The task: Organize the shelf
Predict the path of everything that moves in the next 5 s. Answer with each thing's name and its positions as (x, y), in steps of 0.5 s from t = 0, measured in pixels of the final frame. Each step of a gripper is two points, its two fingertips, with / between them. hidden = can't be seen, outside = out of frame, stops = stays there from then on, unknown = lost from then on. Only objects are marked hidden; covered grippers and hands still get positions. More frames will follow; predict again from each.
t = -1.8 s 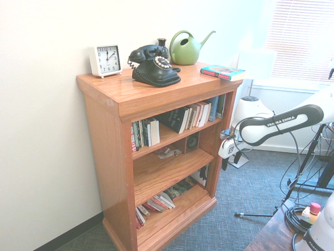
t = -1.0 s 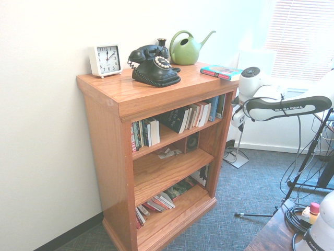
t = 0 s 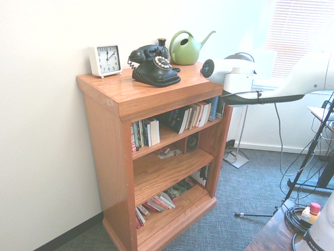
teal and red book: (223, 73) (223, 73) (223, 73) (223, 73) hidden hidden hidden hidden (235, 67) (241, 80) (236, 97)
robot gripper: (236, 87)/(244, 76) (232, 83)/(235, 68) (231, 81)/(234, 67) (231, 80)/(233, 66) (230, 78)/(232, 67) (229, 76)/(230, 69) (229, 74)/(231, 69) (233, 70)/(236, 67) (237, 66)/(241, 64) (246, 81)/(249, 78) (244, 97)/(248, 95)

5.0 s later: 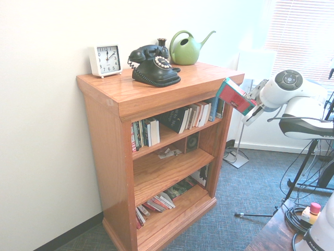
teal and red book: (236, 97) (224, 113) (213, 126) (203, 131) (189, 131) (181, 131) (176, 132) (172, 132) (168, 129) (164, 127) (164, 127)
robot gripper: (244, 97)/(248, 95) (233, 115)/(237, 112) (222, 128)/(226, 125) (210, 132)/(215, 130) (197, 129)/(201, 127) (187, 127)/(191, 125) (181, 127)/(186, 125) (176, 127)/(181, 125) (170, 126)/(175, 124) (165, 124)/(170, 122) (164, 125)/(172, 121)

